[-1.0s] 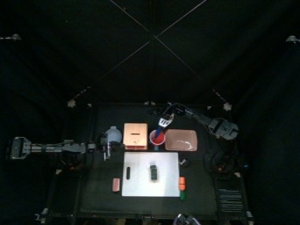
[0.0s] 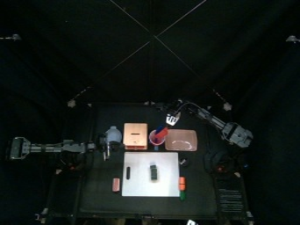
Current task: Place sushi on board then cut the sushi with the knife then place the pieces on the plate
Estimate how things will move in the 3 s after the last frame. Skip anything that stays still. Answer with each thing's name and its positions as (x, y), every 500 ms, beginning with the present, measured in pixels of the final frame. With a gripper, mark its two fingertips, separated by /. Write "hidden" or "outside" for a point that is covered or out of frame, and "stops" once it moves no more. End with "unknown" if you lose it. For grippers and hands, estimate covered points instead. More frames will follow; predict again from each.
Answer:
red plastic knife: (163, 132) (163, 140) (164, 147) (163, 154) (161, 158) (158, 161) (156, 163)
robot's left gripper: (123, 146)/(123, 146) (122, 145)/(122, 145) (122, 146)/(122, 146) (125, 151)/(125, 154) (133, 154)/(132, 164) (143, 157)/(142, 168) (146, 159)/(144, 169)
robot's right gripper: (167, 128)/(168, 127) (171, 131)/(171, 130) (174, 142)/(174, 141) (173, 155)/(173, 154) (171, 158)/(170, 157) (166, 162)/(166, 161) (164, 164)/(164, 162)

